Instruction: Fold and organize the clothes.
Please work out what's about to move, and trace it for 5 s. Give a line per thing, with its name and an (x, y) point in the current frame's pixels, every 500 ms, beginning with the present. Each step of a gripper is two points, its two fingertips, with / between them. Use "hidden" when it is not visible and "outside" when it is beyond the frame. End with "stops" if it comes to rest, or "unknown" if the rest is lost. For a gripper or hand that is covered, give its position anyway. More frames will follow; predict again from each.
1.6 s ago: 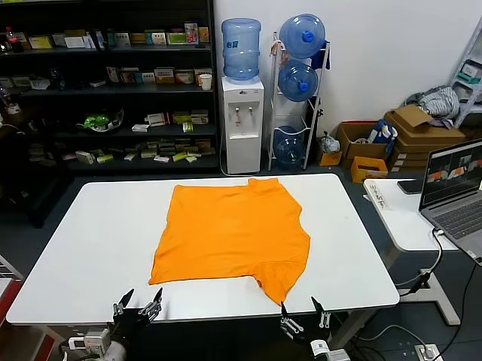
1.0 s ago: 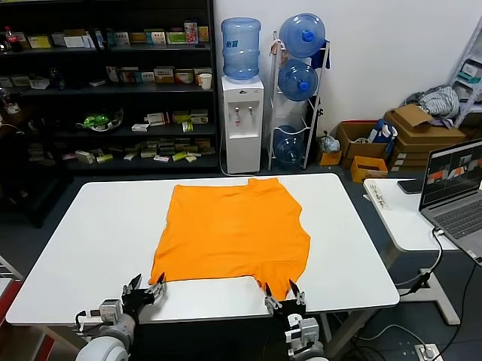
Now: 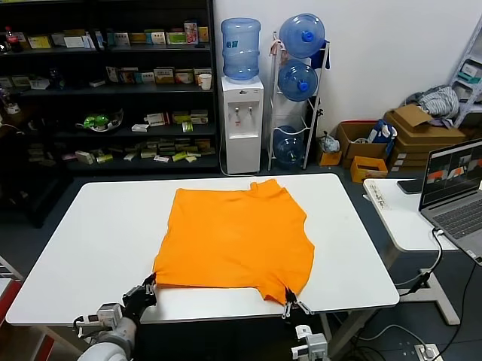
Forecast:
orange T-shirt: (237, 239) (239, 235) (241, 232) (241, 231) (241, 231) (241, 231) (241, 236) (240, 248) (240, 264) stops
robot's left gripper: (153, 270)/(155, 270) (158, 275)/(160, 274) (169, 224)/(171, 224) (156, 228)/(170, 228) (153, 254)/(179, 252) (158, 258)/(177, 255) (167, 257)/(171, 257) (156, 269)/(157, 269) (149, 278)/(158, 277) (148, 221)/(171, 219) (152, 225)/(175, 223)
robot's right gripper: (294, 289)/(291, 289) (304, 273)/(301, 273) (291, 236)/(287, 236) (309, 237)/(289, 239) (328, 253)/(301, 254) (320, 260)/(306, 259) (315, 263)/(313, 263) (325, 281)/(323, 281) (329, 272)/(316, 273) (310, 208)/(286, 208) (292, 209)/(270, 210)

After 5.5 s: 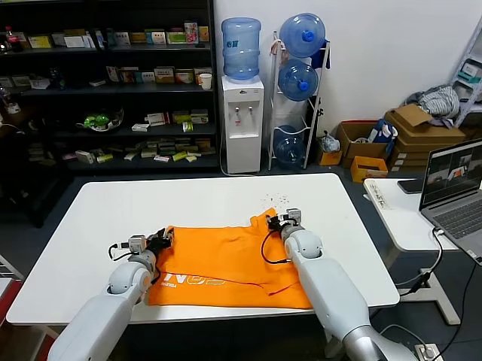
orange T-shirt: (236, 265) (236, 264) (234, 264) (236, 270) (239, 278) (240, 279) (240, 279) (225, 278) (157, 272) (136, 271) (155, 272)
robot's left gripper: (164, 228)/(174, 228) (173, 228)/(174, 228) (165, 220)/(166, 220) (161, 238)/(163, 238) (158, 253)/(167, 253) (151, 267)/(176, 268) (153, 273)/(171, 272) (157, 270)/(160, 270) (95, 250)/(97, 250) (71, 248)/(73, 248) (161, 253)/(163, 253)
robot's right gripper: (278, 217)/(268, 217) (273, 212)/(271, 212) (284, 216)/(282, 216) (299, 241)/(296, 241) (313, 255)/(301, 257) (341, 258)/(312, 261) (350, 259)/(319, 261) (351, 257)/(321, 258) (347, 251)/(317, 251) (342, 253)/(312, 252) (342, 258)/(312, 257)

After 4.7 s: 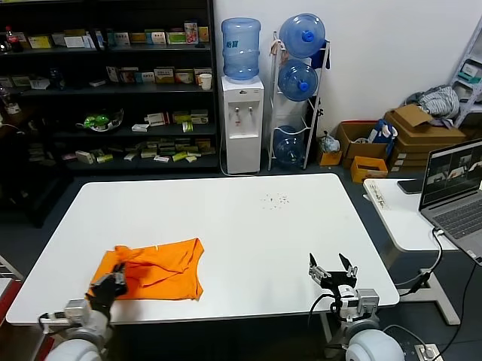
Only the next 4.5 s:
orange T-shirt: (149, 272) (160, 272) (161, 272) (161, 272) (162, 271) (164, 269) (167, 266) (169, 260) (171, 253) (172, 249)
robot's left gripper: (115, 255)/(117, 254) (174, 250)/(176, 250) (158, 251)/(172, 250) (98, 258)/(125, 254) (108, 265)/(133, 261) (124, 265)/(135, 264) (133, 250)/(135, 250) (83, 230)/(85, 230) (109, 229)/(111, 230) (208, 234)/(215, 232)
robot's right gripper: (342, 254)/(313, 254) (341, 259)/(312, 258) (339, 258)/(309, 257) (334, 257)/(305, 256) (335, 258)/(305, 257) (336, 259)/(307, 257) (336, 258)/(307, 257) (332, 254)/(303, 253) (333, 251)/(304, 250) (341, 246)/(311, 247)

